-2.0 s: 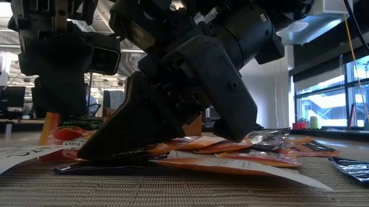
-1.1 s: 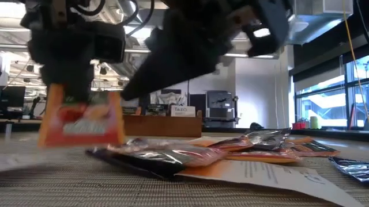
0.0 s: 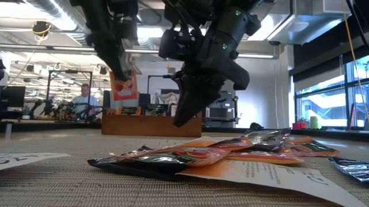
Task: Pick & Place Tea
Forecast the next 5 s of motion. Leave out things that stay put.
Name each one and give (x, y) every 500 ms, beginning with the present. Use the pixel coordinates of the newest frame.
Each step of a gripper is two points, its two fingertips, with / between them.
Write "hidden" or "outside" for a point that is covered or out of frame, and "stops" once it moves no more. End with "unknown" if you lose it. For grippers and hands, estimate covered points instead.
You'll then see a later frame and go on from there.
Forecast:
orange tea packet: (124, 85) (125, 108) (125, 110) (125, 110) (125, 114) (125, 115) (125, 115) (125, 115) (125, 115) hidden hidden
robot's left gripper: (121, 78)/(121, 78) (124, 101)/(124, 101) (124, 103)/(124, 103) (123, 102)/(123, 103) (124, 102)/(123, 103) (122, 98)/(121, 101) (136, 79)/(135, 78) (166, 40)/(162, 35) (185, 102)/(181, 100) (184, 132)/(181, 132) (187, 146)/(183, 146)
robot's right gripper: (176, 126)/(175, 126) (177, 126)/(176, 126) (177, 126)/(176, 125) (177, 126)/(176, 125) (177, 126)/(176, 126) (177, 126)/(176, 126) (201, 113)/(201, 113) (213, 78)/(213, 81) (220, 104)/(221, 106) (208, 103)/(212, 118) (210, 121)/(218, 136)

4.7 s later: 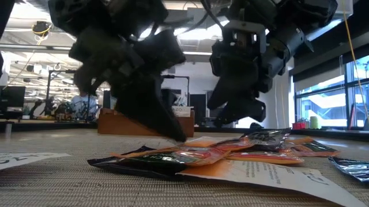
white and orange Tazo tea packet: (209, 142) (210, 142) (211, 142) (212, 141) (212, 137) (206, 133) (202, 130) (202, 134) stops
dark foil tea packet: (265, 139) (266, 139) (268, 140) (269, 140) (269, 140) (273, 141) stops
orange tea packet: (225, 145) (227, 146) (228, 146) (229, 146) stops
robot's left gripper: (183, 142)/(180, 142) (186, 147)/(182, 148) (186, 148)/(182, 148) (186, 148)/(182, 148) (186, 148)/(182, 148) (186, 148)/(182, 148) (186, 148)/(182, 148) (186, 148)/(183, 148) (185, 149)/(182, 149) stops
robot's right gripper: (208, 109)/(214, 126) (209, 124)/(218, 138) (212, 126)/(220, 139) (213, 125)/(222, 139) (214, 119)/(224, 136) (213, 116)/(223, 134) (197, 103)/(205, 122) (205, 113)/(214, 132) (196, 120)/(205, 134) (197, 120)/(204, 134) (191, 111)/(196, 121)

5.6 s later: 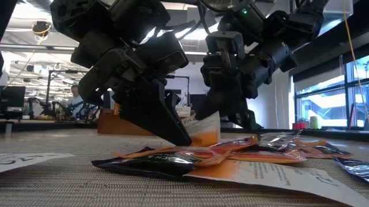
white and orange Tazo tea packet: (200, 132) (191, 116) (182, 99) (178, 107) (178, 111) (178, 115) (179, 119) (179, 119) (179, 119) (179, 119) hidden
robot's left gripper: (184, 150)/(180, 150) (160, 65)/(153, 59) (132, 26)/(127, 19) (133, 40)/(129, 34) (132, 42)/(128, 36) (132, 42)/(128, 37) (132, 42)/(128, 37) (156, 55)/(153, 50) (203, 92)/(201, 89) (227, 116)/(227, 115) (226, 121)/(226, 121)
robot's right gripper: (196, 119)/(197, 120) (188, 89)/(188, 90) (182, 76)/(182, 76) (176, 100)/(176, 100) (178, 102)/(178, 102) (178, 102)/(179, 102) (180, 89)/(181, 89) (208, 96)/(208, 100) (258, 123)/(259, 127) (274, 108)/(276, 113) (260, 103)/(269, 116)

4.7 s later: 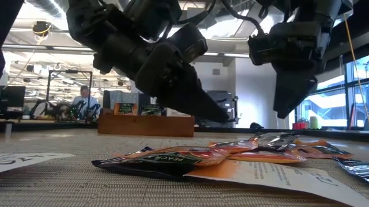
dark foil tea packet: (275, 141) (275, 141) (275, 142) (274, 142) (274, 142) (271, 138) (231, 99) (186, 79) (159, 85) (158, 108) (157, 114)
orange tea packet: (232, 146) (232, 146) (232, 146) (232, 145) (232, 144) (229, 142) (225, 146) stops
robot's left gripper: (227, 120)/(227, 119) (226, 122)/(225, 121) (224, 125)/(223, 124) (224, 125)/(223, 124) (224, 125)/(223, 124) (220, 127)/(219, 127) (169, 99)/(165, 97) (132, 54)/(129, 49) (119, 53)/(115, 48) stops
robot's right gripper: (275, 112)/(280, 119) (264, 115)/(273, 125) (265, 131)/(275, 142) (270, 131)/(279, 142) (274, 135)/(276, 138) (273, 135)/(273, 135) (240, 91)/(240, 91) (189, 49)/(189, 49) (162, 81)/(162, 81) (161, 99)/(161, 99) (161, 99)/(161, 99)

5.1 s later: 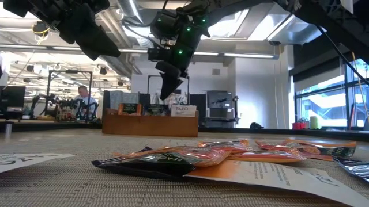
orange tea packet: (224, 147) (224, 147) (224, 147) (223, 147) (223, 147) (221, 146) (213, 144) stops
robot's left gripper: (119, 54)/(116, 50) (119, 55)/(116, 50) (126, 41)/(122, 35) (167, 56)/(164, 50) (199, 103)/(199, 98) (211, 115)/(212, 111) (210, 115)/(212, 110) (207, 127)/(210, 120) (202, 133)/(206, 127) (201, 135)/(206, 128) (210, 138)/(215, 129)
robot's right gripper: (162, 99)/(162, 98) (187, 78)/(187, 79) (226, 89)/(226, 90) (231, 103)/(231, 104) (250, 99)/(248, 99) (234, 157)/(233, 156) (239, 166)/(237, 165) (241, 168)/(239, 167) stops

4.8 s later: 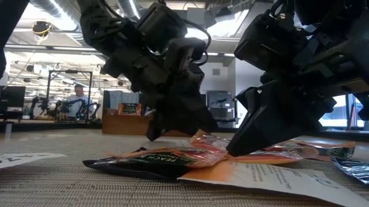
orange tea packet: (213, 143) (213, 142) (212, 141) (212, 141) (195, 82) (154, 82) (135, 98) (130, 108) (129, 112) (129, 115) (129, 117)
robot's left gripper: (210, 138)/(214, 130) (209, 138)/(213, 130) (210, 137)/(213, 132) (213, 132)/(213, 132) (199, 60)/(199, 60) (146, 66)/(146, 66) (133, 87)/(133, 87) (129, 93)/(129, 93) (127, 102)/(127, 102) (131, 97)/(132, 97) (145, 74)/(144, 71)
robot's right gripper: (242, 170)/(240, 168) (242, 170)/(240, 169) (242, 169)/(240, 168) (239, 159)/(237, 158) (239, 99)/(237, 99) (224, 104)/(223, 103) (216, 104)/(216, 104) (217, 105)/(216, 105) stops

